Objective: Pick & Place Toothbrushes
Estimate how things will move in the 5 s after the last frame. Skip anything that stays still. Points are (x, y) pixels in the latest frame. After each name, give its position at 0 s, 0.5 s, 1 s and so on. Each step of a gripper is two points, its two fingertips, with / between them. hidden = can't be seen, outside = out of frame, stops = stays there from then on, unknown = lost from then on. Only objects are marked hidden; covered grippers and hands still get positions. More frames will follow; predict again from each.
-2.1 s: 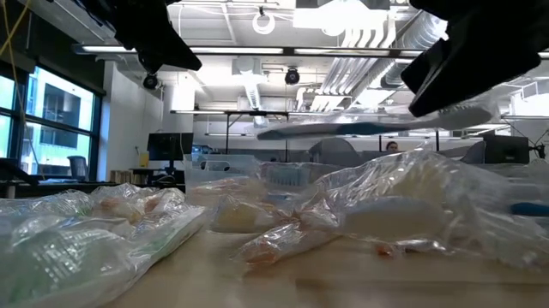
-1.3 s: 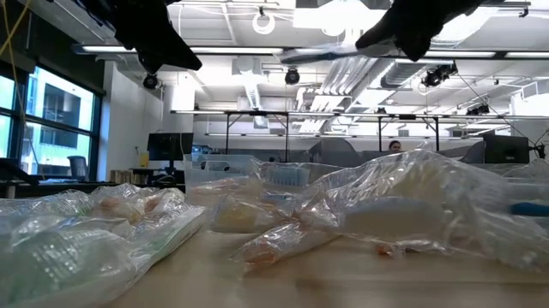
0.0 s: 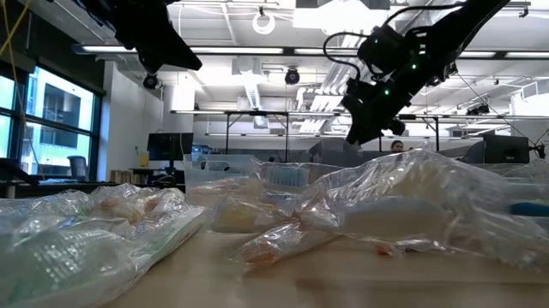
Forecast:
robot's right gripper: (346, 147)/(346, 147) (349, 152)/(349, 152) (350, 152)/(356, 152) (337, 112)/(340, 115) (341, 56)/(340, 61) (364, 39)/(362, 43) (402, 26)/(402, 26) (414, 82)/(414, 83) (432, 93)/(423, 102) (485, 86)/(450, 112) (500, 190)/(466, 200)

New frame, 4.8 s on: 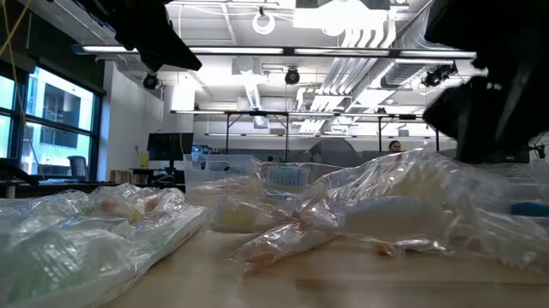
wrapped blue toothbrush: (396, 183) (397, 180) (392, 172) (379, 115) (365, 42) (341, 56) (339, 99) (342, 124) (345, 149) hidden hidden
robot's right gripper: (495, 152)/(461, 167) (504, 202)/(470, 210) (483, 203)/(480, 204) (456, 122)/(453, 124) (389, 48)/(389, 50) (357, 69)/(357, 70) (347, 110)/(348, 110) (350, 148)/(350, 148) (352, 160)/(352, 160) (348, 157)/(357, 159) (346, 108)/(349, 114)

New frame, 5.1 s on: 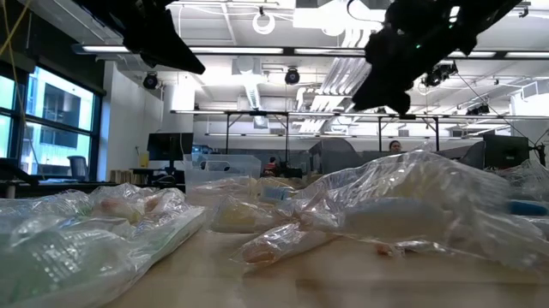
robot's right gripper: (354, 100)/(355, 107) (394, 97)/(394, 104) (454, 99)/(453, 108) (501, 113)/(499, 119) (544, 153)/(543, 157) outside outside outside outside outside (485, 75)/(485, 76)

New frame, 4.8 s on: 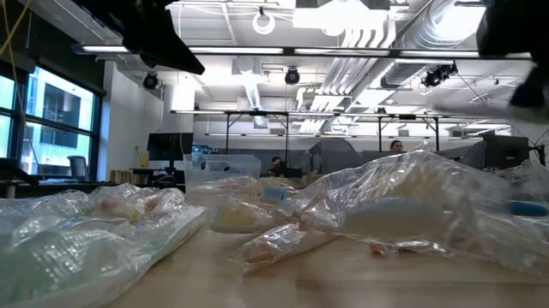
wrapped green toothbrush: (520, 112) (452, 61) (395, 72) (371, 122) (379, 143) hidden hidden hidden hidden hidden hidden
robot's right gripper: outside (430, 56)/(430, 57) (384, 66)/(384, 66) (372, 127)/(372, 127) (391, 158)/(391, 158) (391, 155)/(390, 157) (387, 107)/(385, 114) (410, 63)/(409, 65) (455, 58)/(455, 58) (516, 100)/(516, 100) outside

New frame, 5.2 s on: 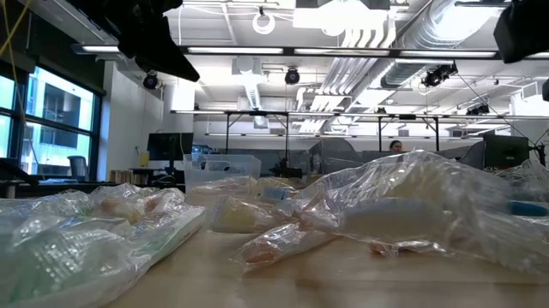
wrapped green toothbrush: hidden hidden hidden hidden hidden hidden hidden hidden (534, 98) (494, 70) (420, 77)
robot's right gripper: outside outside outside outside outside outside outside outside outside (495, 68)/(494, 70) (401, 80)/(401, 81)

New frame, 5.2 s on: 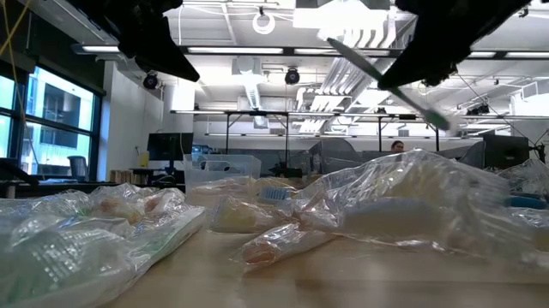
wrapped green toothbrush: (388, 84) (381, 111) (395, 127) (401, 148) hidden hidden hidden hidden hidden hidden hidden
robot's right gripper: (379, 87)/(379, 87) (374, 113)/(375, 113) (387, 129)/(387, 129) (397, 152)/(397, 152) (385, 139)/(385, 139) (377, 64)/(376, 70) (381, 43)/(381, 43) (415, 103)/(415, 103) (480, 164)/(481, 164) (469, 161)/(473, 165) (482, 209)/(494, 209)

